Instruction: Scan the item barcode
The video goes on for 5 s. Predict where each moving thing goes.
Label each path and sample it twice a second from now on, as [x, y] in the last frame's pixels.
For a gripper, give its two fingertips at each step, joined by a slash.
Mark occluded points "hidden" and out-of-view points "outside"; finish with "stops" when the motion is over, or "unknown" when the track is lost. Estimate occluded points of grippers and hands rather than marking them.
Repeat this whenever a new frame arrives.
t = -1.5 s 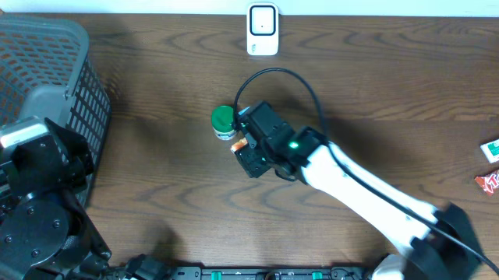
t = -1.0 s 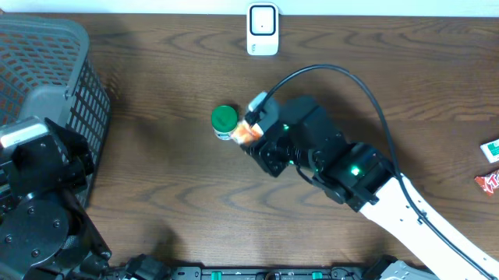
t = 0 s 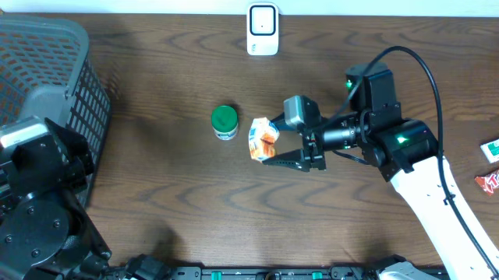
orange and white packet: [263, 139] [257, 123] [250, 108] [244, 92] [248, 49] [252, 16] [254, 4] [259, 9] [258, 14] [256, 20] [254, 22]
robot's right gripper: [263, 160]/[260, 133] [265, 169]/[258, 140] [263, 162]/[258, 140] [240, 105]/[241, 82] [242, 55]/[245, 55] outside/[245, 1] outside outside/[251, 7] [260, 5]/[255, 23] [253, 8]/[249, 26] [249, 7]/[243, 30]

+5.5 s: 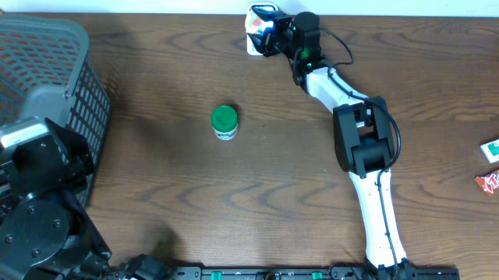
orange and white packet: [258, 21] [257, 10] [252, 16] hidden hidden hidden [472, 188] stops
robot's right gripper: [254, 10]/[250, 27] [254, 3]/[251, 13] [250, 26]/[250, 28] [292, 27]/[295, 30] [434, 93]/[444, 100] [475, 162]/[489, 179] [490, 132]/outside [340, 82]/[372, 93] [242, 82]/[277, 92] [208, 82]/[244, 96] [203, 96]/[235, 115]

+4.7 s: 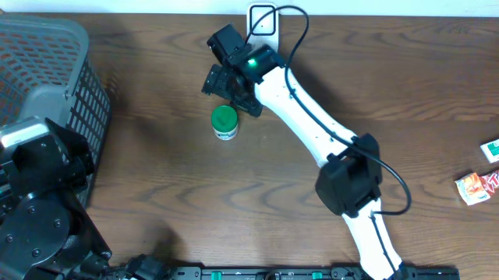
white jar with green lid: [225, 123] [222, 123] [220, 124] [220, 124] [223, 125] [250, 127] [270, 125] [270, 127] [267, 129] stops
robot's right gripper: [211, 91]/[245, 107] [201, 98]/[233, 117] [205, 112]/[235, 130] [204, 117]/[234, 134] [210, 124]/[231, 134] [236, 134]/[258, 133] [269, 133]/[293, 120] [252, 141]/[285, 131] [250, 140]/[284, 141] [242, 119]/[277, 128] [234, 127]/[263, 147]

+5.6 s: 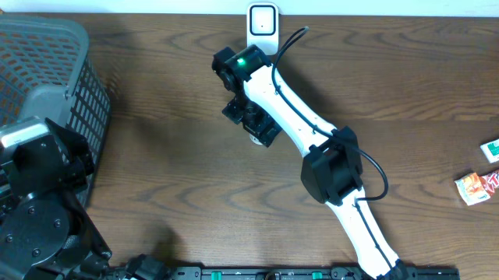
white jar with green lid: [261, 128] [263, 128] [263, 128] [261, 129] [259, 130] [259, 131] [271, 126] [272, 123] [268, 115] [265, 86] [273, 84]
robot's right gripper: [241, 124]/[267, 145] [250, 128]/[276, 147] [253, 124]/[278, 145] [251, 122]/[275, 142] [254, 127]/[271, 139] [246, 132]/[265, 142] [257, 124]/[274, 138] [255, 119]/[269, 134] [253, 113]/[267, 124] [252, 83]/[267, 83] [257, 88]/[276, 85]

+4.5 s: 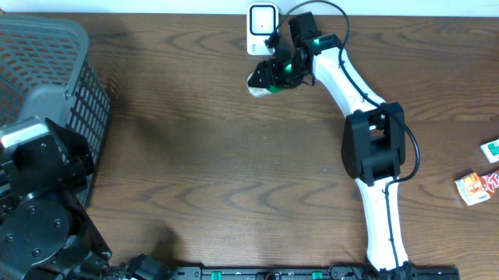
white jar with green lid: [265, 84] [274, 84] [282, 93] hidden hidden [276, 46] [272, 35] [269, 23] [270, 15] [270, 19] [270, 20]
robot's right gripper: [252, 81]/[268, 81] [257, 89]/[276, 86] [269, 102]/[294, 94] [285, 117]/[319, 105] [252, 76]/[281, 69] [275, 40]/[300, 38] [263, 25]/[288, 23] [261, 19]/[284, 16] [259, 14]/[282, 12] [259, 18]/[282, 15] [258, 20]/[280, 17]

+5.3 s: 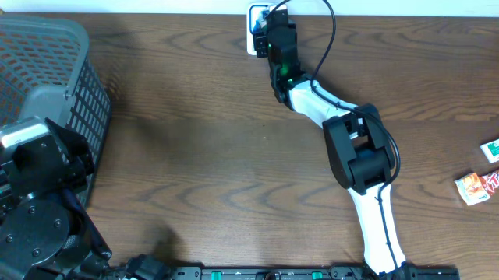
white jar with green lid: [270, 21] [267, 24] [266, 26] [266, 27] [264, 29] hidden [403, 102] [441, 125] [470, 146] [481, 152] [482, 152]
robot's right gripper: [260, 20]/[282, 17] [255, 29]/[275, 20] [257, 27]/[278, 21] [250, 36]/[272, 32] [268, 25]/[291, 19] [326, 74]/[352, 74] [415, 92]/[440, 103] [453, 119]/[473, 134] [466, 136]/[492, 162] outside outside

